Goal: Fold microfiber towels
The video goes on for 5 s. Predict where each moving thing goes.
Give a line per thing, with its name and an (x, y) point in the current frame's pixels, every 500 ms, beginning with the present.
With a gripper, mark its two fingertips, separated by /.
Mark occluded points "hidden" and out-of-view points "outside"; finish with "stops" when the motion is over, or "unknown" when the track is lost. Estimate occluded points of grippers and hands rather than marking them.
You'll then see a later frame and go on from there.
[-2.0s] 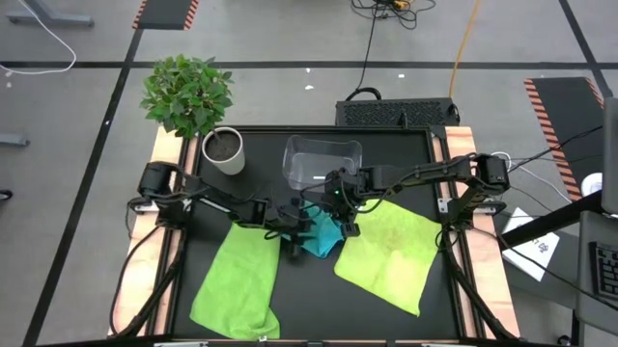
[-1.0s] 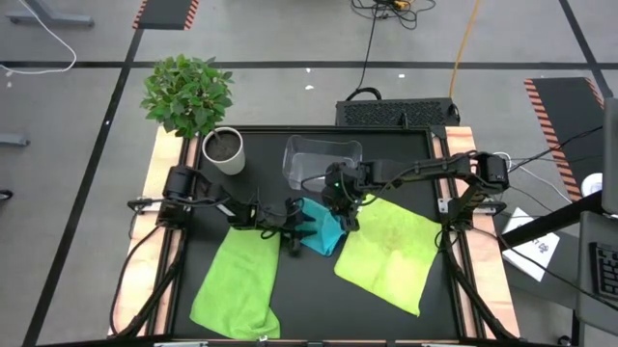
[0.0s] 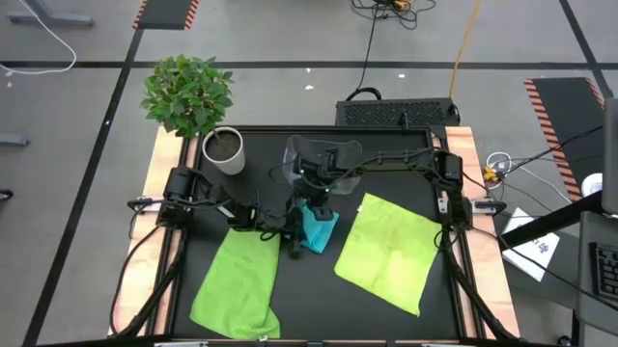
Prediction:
right gripper: (306, 204)/(304, 200) (306, 204)/(304, 200) (306, 206)/(304, 202) (306, 207)/(304, 203) (307, 209)/(305, 204) (311, 213)/(308, 206) (314, 217)/(311, 207) (318, 224)/(314, 212) (326, 232)/(322, 219) (334, 233)/(331, 224) (335, 234)/(333, 227)

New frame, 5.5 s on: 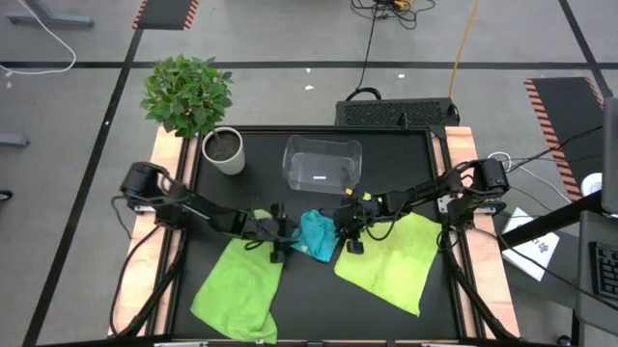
left gripper: (298, 240)/(300, 228) (297, 236)/(301, 224) (295, 233)/(302, 220) (299, 229)/(307, 216) (310, 229)/(317, 217) (305, 235)/(313, 224) (298, 239)/(305, 231) (292, 244)/(296, 237) (291, 248)/(298, 240) (292, 248)/(303, 237) (299, 242)/(308, 231)

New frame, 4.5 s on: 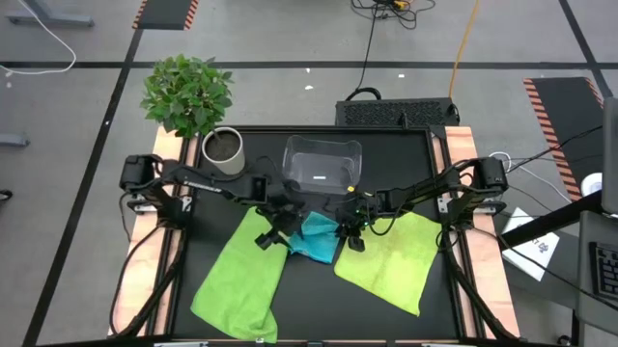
left gripper: (292, 248)/(303, 237) (299, 242)/(308, 231) (306, 236)/(313, 225) (304, 220)/(313, 217) (309, 223)/(317, 214) (306, 242)/(312, 230) (302, 250)/(306, 238) (302, 253)/(307, 242) (308, 245)/(311, 234) (314, 238)/(315, 226) (314, 237)/(315, 226)
right gripper: (337, 235)/(336, 231) (337, 235)/(336, 231) (337, 235)/(336, 231) (337, 236)/(336, 232) (337, 237)/(336, 233) (338, 237)/(337, 234) (339, 236)/(338, 232) (341, 231)/(340, 227) (343, 229)/(342, 226) stops

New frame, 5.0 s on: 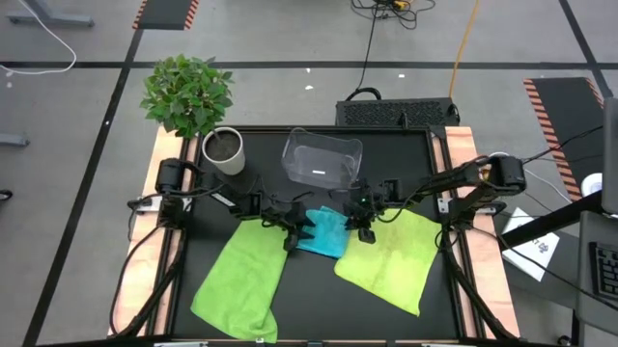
right gripper: (347, 228)/(346, 224) (347, 237)/(342, 226) (345, 252)/(341, 235) (343, 263)/(339, 240) (340, 269)/(337, 240) (337, 271)/(338, 242) (334, 265)/(336, 245) (332, 260)/(331, 248) (332, 264)/(331, 252) stops

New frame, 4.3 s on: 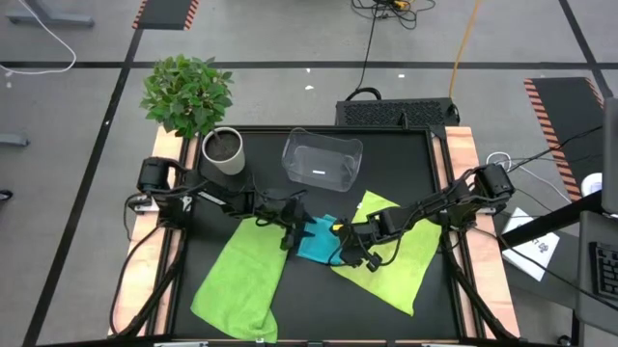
left gripper: (315, 235)/(317, 222) (321, 238)/(321, 228) (327, 241)/(326, 233) (331, 243)/(329, 238) stops
right gripper: (333, 265)/(332, 254) (333, 265)/(332, 254) (333, 265)/(332, 255) (333, 263)/(332, 254) (330, 256)/(328, 247) (328, 248)/(325, 240) (326, 242)/(323, 233) (330, 238)/(324, 229) (340, 241)/(337, 230) (343, 255)/(351, 232) (341, 269)/(352, 234)

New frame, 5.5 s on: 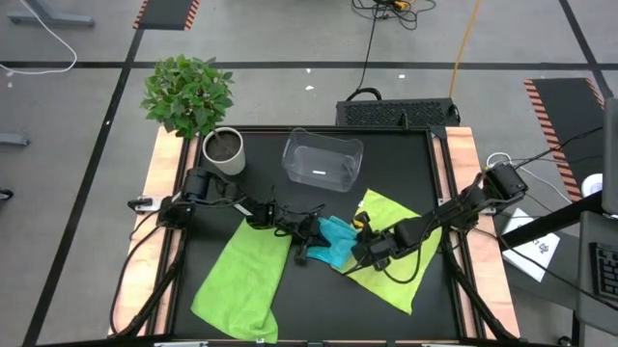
blue microfiber towel: (332, 241) (329, 240) (327, 240) (326, 241) (322, 239) (322, 238) (321, 239) (316, 240) stops
left gripper: (330, 245)/(328, 241) (330, 245)/(328, 241) (330, 245)/(328, 241) (330, 245)/(328, 241) (328, 245)/(327, 241) (325, 245)/(324, 241) (323, 246)/(323, 242) (318, 250)/(319, 243) stops
right gripper: (342, 274)/(353, 240) (343, 254)/(345, 241) (343, 243)/(342, 237) (332, 237)/(331, 231) (318, 226)/(316, 221) (314, 223)/(312, 218) (314, 223)/(312, 218) (313, 223)/(311, 218) (313, 223)/(311, 218) (313, 223)/(311, 218) (317, 228)/(309, 216)

